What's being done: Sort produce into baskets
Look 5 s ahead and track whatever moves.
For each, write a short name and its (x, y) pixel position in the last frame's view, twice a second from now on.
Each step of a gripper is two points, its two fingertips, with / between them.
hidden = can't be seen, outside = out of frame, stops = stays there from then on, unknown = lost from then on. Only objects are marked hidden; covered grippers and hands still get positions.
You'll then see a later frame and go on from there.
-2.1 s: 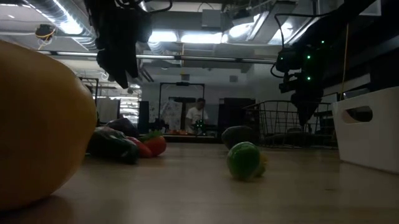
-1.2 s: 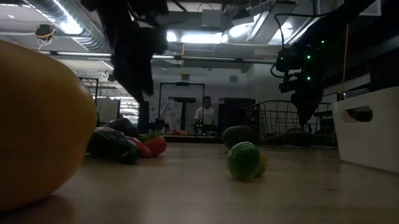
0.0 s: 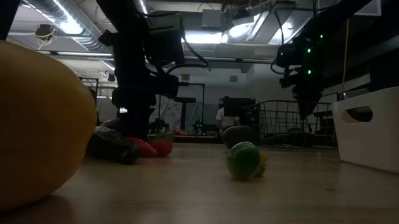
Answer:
small dark green vegetable: hidden hidden hidden (192, 107) (249, 48) (254, 63) (261, 79) (264, 88) (264, 99) (265, 117) (266, 135)
robot's left gripper: (143, 145)/(143, 150) (145, 146)/(147, 148) (152, 142)/(154, 142) (196, 110)/(200, 107) (252, 51)/(256, 44) (256, 56)/(261, 51) (263, 80)/(268, 76) (264, 93)/(269, 89) (263, 95)/(268, 92) (262, 95)/(272, 87) (240, 72)/(248, 66)
robot's right gripper: (304, 119)/(311, 115) (291, 73)/(295, 83) (289, 44)/(287, 63) (278, 14)/(270, 39) (277, 10)/(267, 32) outside/(256, 12) outside/(256, 12) outside/(256, 12) outside/(256, 13) outside/(256, 13) outside/(259, 22)

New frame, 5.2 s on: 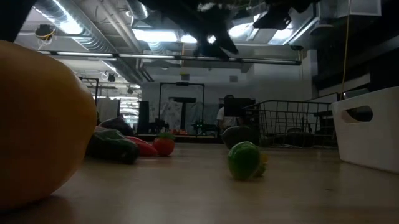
dark avocado: (240, 138) (240, 138) (240, 138) (240, 138) (245, 133) (272, 108) (299, 82) hidden hidden hidden hidden
robot's left gripper: (231, 59)/(238, 53) (215, 26)/(219, 16) (196, 44)/(201, 35) (183, 64)/(188, 55) stops
robot's right gripper: outside/(256, 23) (256, 35)/(246, 54) (250, 96)/(242, 100) (241, 132)/(235, 131) (243, 147)/(238, 144) (259, 134)/(253, 134) (309, 87)/(290, 94) outside/(373, 74) outside outside outside

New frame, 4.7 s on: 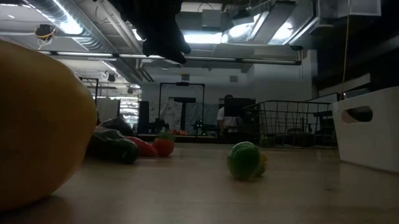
yellow baby corn: (253, 160) (253, 160) (253, 160) (253, 160) hidden hidden hidden hidden (255, 88) (271, 96) (280, 113)
robot's left gripper: (186, 62)/(190, 53) (186, 62)/(190, 52) (195, 46)/(197, 35) (185, 34)/(182, 18) (156, 1)/outside outside outside outside outside outside outside
robot's right gripper: outside outside (309, 8)/(275, 32) (273, 91)/(243, 98) (264, 149)/(242, 142) (268, 164)/(254, 160) (266, 161)/(261, 159) (269, 107)/(266, 108) (265, 89)/(264, 89) (282, 98)/(283, 98) (288, 100)/(289, 99)

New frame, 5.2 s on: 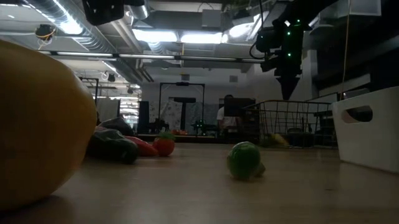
yellow bell pepper: (34, 123) (34, 123) (34, 123) (34, 123) (34, 123) (34, 123) (35, 123) (38, 123) (45, 122) (48, 121) (44, 120)
robot's left gripper: (142, 3)/outside (71, 9)/outside outside outside/(43, 31) (16, 32)/outside outside outside/(54, 26) outside/(85, 36) outside/(93, 68) outside/(103, 72) outside/(64, 52)
robot's right gripper: (287, 101)/(289, 99) (285, 101)/(288, 100) (284, 100)/(287, 100) (281, 100)/(284, 99) (279, 100)/(282, 99) (275, 99)/(278, 98) (272, 98)/(276, 97) (271, 98)/(275, 97) (267, 96)/(271, 95) stops

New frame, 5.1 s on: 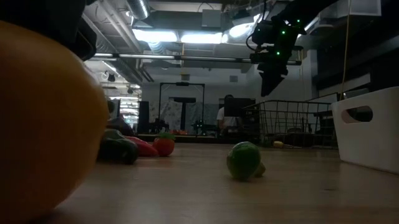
yellow bell pepper: (42, 120) (43, 120) (53, 118) (136, 76) (219, 55) (236, 51) (252, 50) (271, 85) (281, 103) (292, 121) (298, 132)
yellow baby corn: (278, 144) (278, 144) (278, 144) (278, 144) (278, 144) (278, 144) (278, 144) (278, 144) (270, 144) (261, 143) (257, 143)
robot's left gripper: outside/(53, 47) outside/(57, 57) outside/(46, 69) (100, 97)/(161, 30) (212, 81)/(234, 46) (227, 59)/(239, 40) (244, 58)/(256, 41) (262, 90)/(275, 75) (260, 96)/(273, 81) (259, 97)/(276, 78) (265, 87)/(279, 65)
robot's right gripper: (264, 95)/(268, 94) (264, 95)/(268, 94) (258, 87)/(262, 89) (256, 61)/(258, 65) (266, 26)/(264, 36) outside/(273, 5) outside stops

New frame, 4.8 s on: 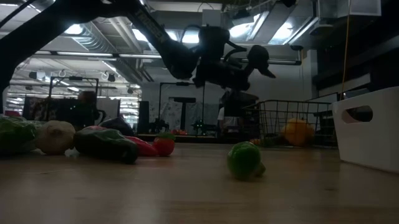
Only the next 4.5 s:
robot's left gripper: (260, 97)/(275, 76) (266, 71)/(278, 47) (235, 50)/(247, 30) (191, 29)/(200, 3) (161, 25)/outside (146, 6)/outside (146, 5)/outside (149, 3)/outside stops
robot's right gripper: outside outside outside outside/(267, 15) (284, 4)/(263, 28) (294, 54)/(259, 73) (272, 115)/(238, 121) (262, 153)/(229, 149) (262, 167)/(229, 160) (254, 164)/(236, 161)

